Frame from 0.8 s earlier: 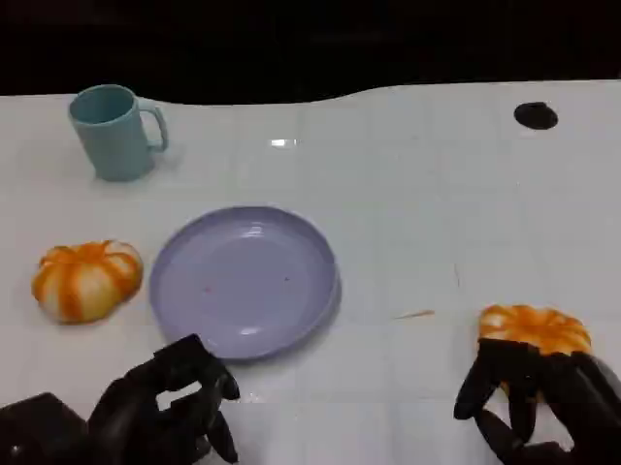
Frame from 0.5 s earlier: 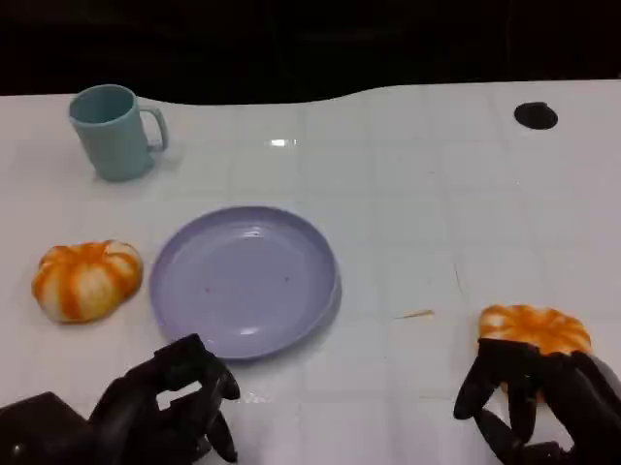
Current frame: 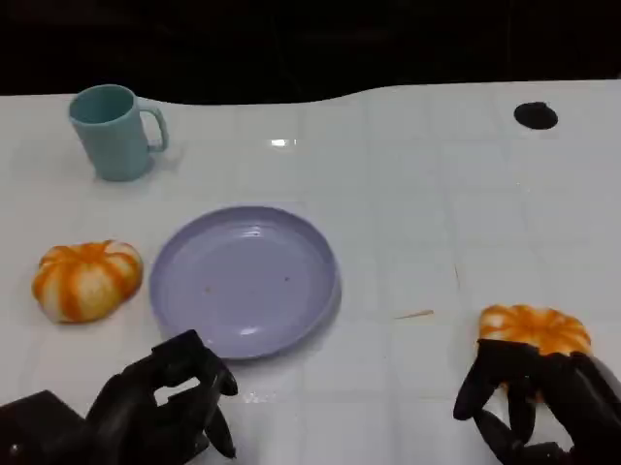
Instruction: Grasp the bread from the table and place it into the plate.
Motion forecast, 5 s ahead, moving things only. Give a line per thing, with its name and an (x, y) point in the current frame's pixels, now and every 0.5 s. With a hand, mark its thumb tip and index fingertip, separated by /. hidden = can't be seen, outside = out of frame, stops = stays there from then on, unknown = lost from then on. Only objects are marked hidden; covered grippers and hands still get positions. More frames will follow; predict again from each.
orange-striped bread roll: (534, 353) (534, 353) (534, 353) (534, 353) (534, 353) (534, 353) (534, 353) (531, 346) (528, 332) (538, 318) (537, 307)
hand on the right: (476, 413)/(459, 417) (475, 410)/(457, 414) (492, 418)/(459, 371) (510, 426)/(461, 328) (533, 427)/(474, 313) (544, 419)/(484, 310) (540, 412)/(486, 311) (533, 398)/(486, 309) (525, 375)/(488, 310) (530, 362)/(507, 307) (529, 352)/(511, 301)

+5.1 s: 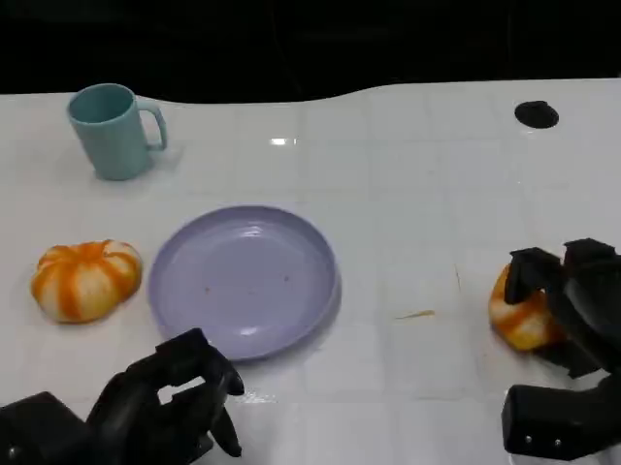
orange-striped bread roll: (537, 305) (493, 277) (422, 256) (358, 250) (304, 252) (271, 253) (262, 271) (263, 283) stops
hand on the right: (529, 350)/(510, 299) (492, 325)/(468, 272) (423, 304)/(398, 251) (360, 295)/(332, 244) (313, 293)/(275, 243) (291, 288)/(242, 230) (282, 283)/(236, 207) (289, 280)/(243, 197) (318, 320)/(285, 239) (373, 336)/(345, 293) (427, 351)/(405, 347)

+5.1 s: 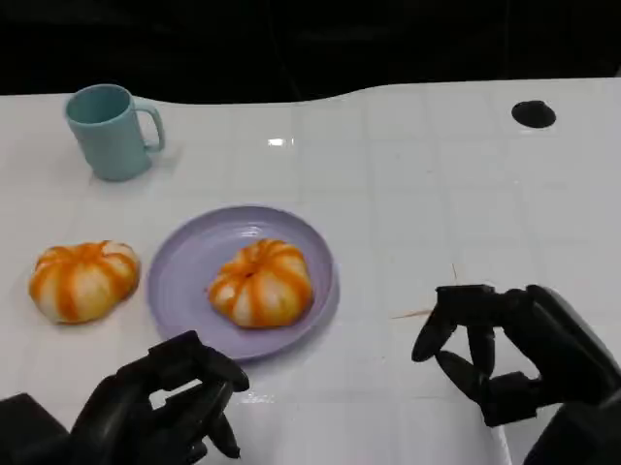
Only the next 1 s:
hand on the right: (438, 355)/(417, 357) (471, 383)/(450, 386) (494, 417)/(475, 420)

